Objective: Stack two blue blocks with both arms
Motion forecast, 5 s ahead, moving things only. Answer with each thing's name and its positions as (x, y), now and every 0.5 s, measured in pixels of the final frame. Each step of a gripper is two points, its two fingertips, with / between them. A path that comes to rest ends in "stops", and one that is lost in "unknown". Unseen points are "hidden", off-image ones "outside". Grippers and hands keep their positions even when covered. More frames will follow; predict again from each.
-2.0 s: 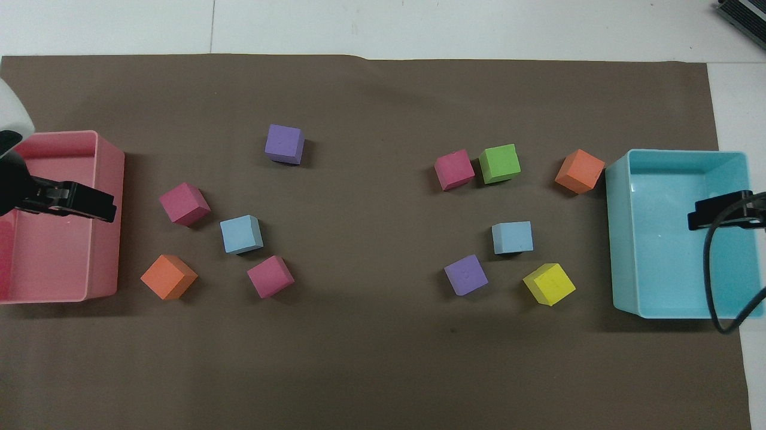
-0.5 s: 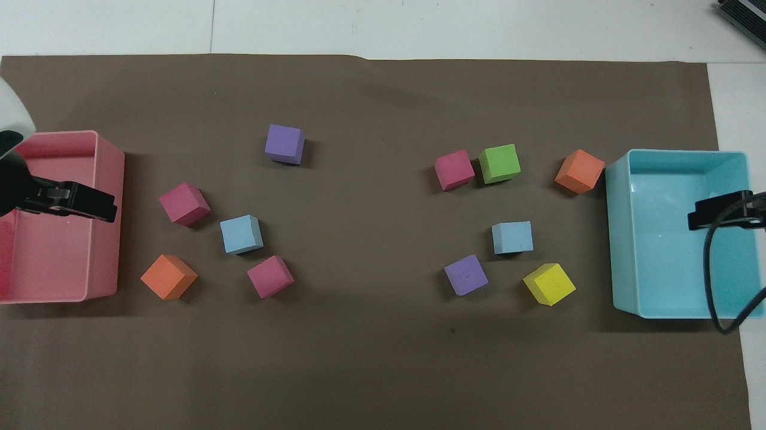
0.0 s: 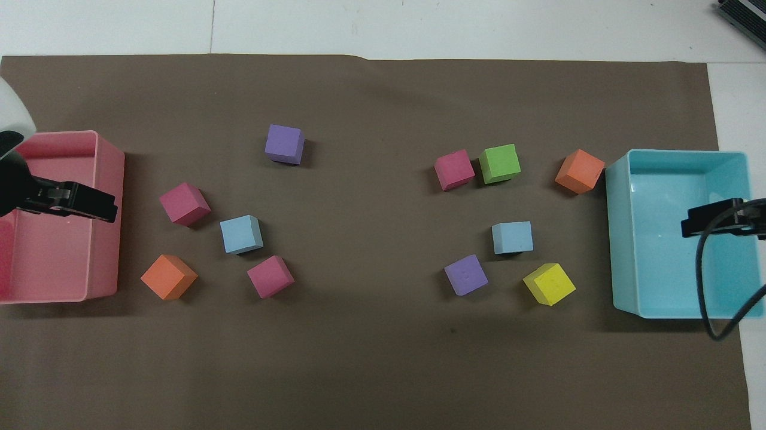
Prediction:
blue block: (512, 237) (512, 237) (512, 237) (512, 237) (512, 237) (512, 237) (512, 237) (513, 234) (524, 225) (543, 216) (454, 213)
robot's right gripper: (756, 230)/(686, 227) (649, 207)/(591, 209) (573, 210)/(524, 210) (545, 224)/(500, 225) (536, 228)/(494, 233) (531, 232)/(490, 238) (523, 235)/(495, 239) (525, 229)/(499, 232) (552, 219)/(522, 221) (535, 202)/(504, 206) (467, 207)/(436, 209)

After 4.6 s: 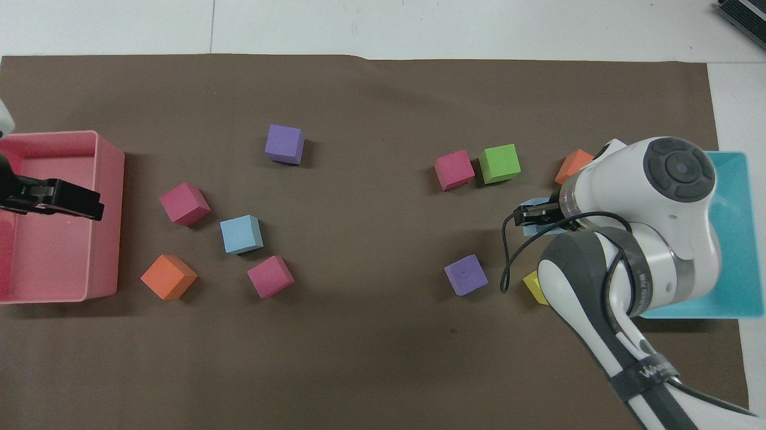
blue block: (543, 216) (443, 213) hidden hidden hidden hidden hidden (361, 228) stops
robot's left gripper: (93, 211)/(22, 206) (93, 211)/(22, 206) (93, 211)/(22, 206) (93, 211)/(22, 206) (93, 211)/(22, 206) (93, 220)/(22, 216) (98, 209)/(29, 204) (116, 207)/(49, 203) (166, 210)/(108, 210) (209, 219)/(157, 221) (245, 218)/(199, 222)
robot's right gripper: (528, 202)/(497, 205) (459, 208)/(429, 210) (403, 213)/(374, 213) (380, 216)/(352, 217) (375, 226)/(348, 228) (376, 228)/(349, 229) (384, 218)/(341, 220) (402, 200)/(356, 201) (407, 190)/(363, 187) (406, 191)/(376, 187) (395, 200)/(393, 200)

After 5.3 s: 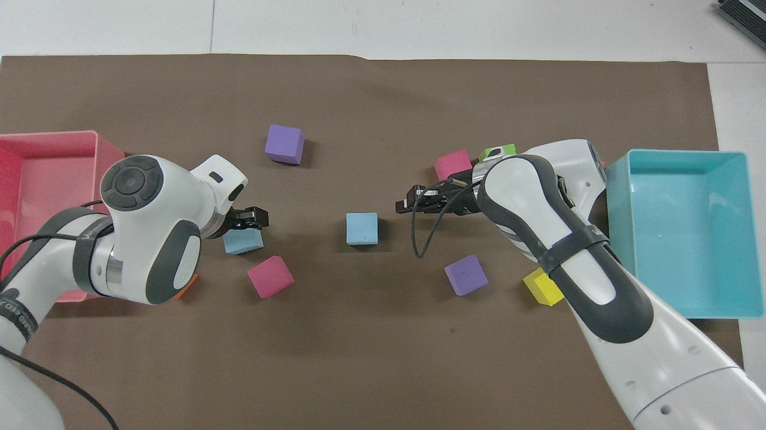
blue block: (242, 234) (242, 234) (242, 234) (244, 231) (264, 214) (306, 212) (339, 215) (350, 218) (360, 224) stops
robot's left gripper: (254, 221)/(210, 227) (257, 227)/(214, 233) (256, 231)/(219, 237) (254, 229)/(229, 233) (260, 207)/(233, 210) (315, 211)/(288, 211) (352, 216)/(324, 214) (366, 224)/(340, 223) stops
robot's right gripper: (398, 207)/(398, 207) (394, 213)/(393, 213) (392, 218)/(391, 217) stops

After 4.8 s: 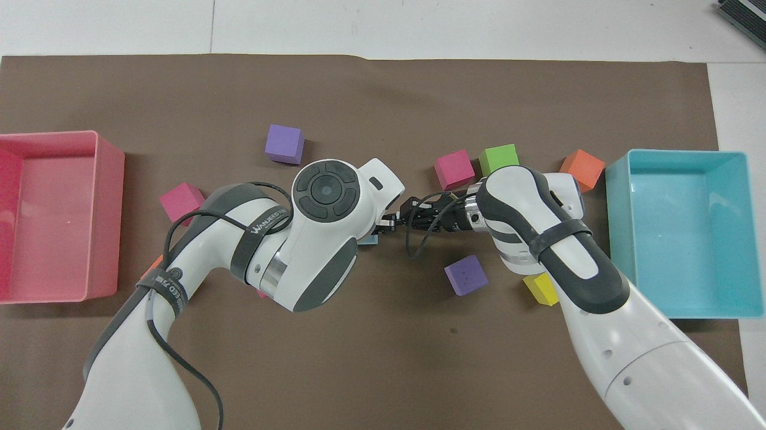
robot's left gripper: (369, 226)/(343, 225) (369, 225)/(343, 225) (372, 226)/(341, 226) (375, 225)/(339, 225) (378, 225)/(332, 225) (326, 235)/(273, 238) (216, 210)/(159, 210) (127, 193)/(59, 193) (116, 204)/(45, 204) (119, 219)/(48, 218) (122, 220)/(50, 218)
robot's right gripper: (388, 220)/(388, 220) (388, 220)/(388, 220) (388, 220)/(388, 220) (388, 220)/(388, 220) (388, 220)/(388, 220) (391, 217)/(391, 216) (426, 205)/(425, 205) (474, 198)/(463, 198) (542, 191)/(503, 191) (610, 192)/(564, 191) (671, 186)/(617, 186)

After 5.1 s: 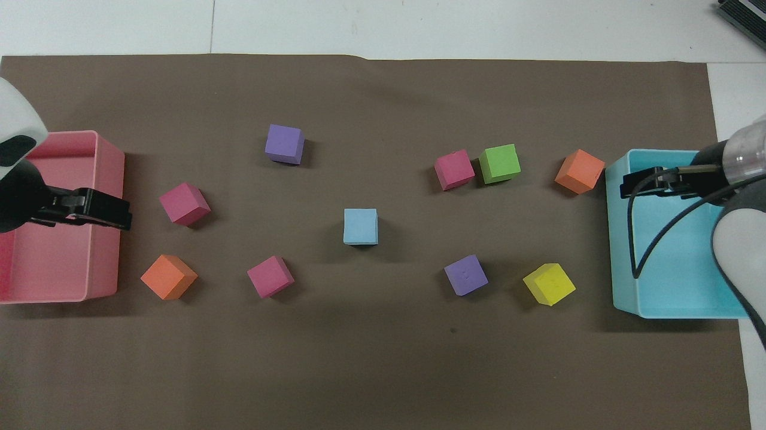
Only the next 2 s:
robot's right gripper: (682, 192)/(626, 192) (752, 216)/(683, 216) outside/(697, 227) (763, 236)/(692, 236) (761, 236)/(691, 236)

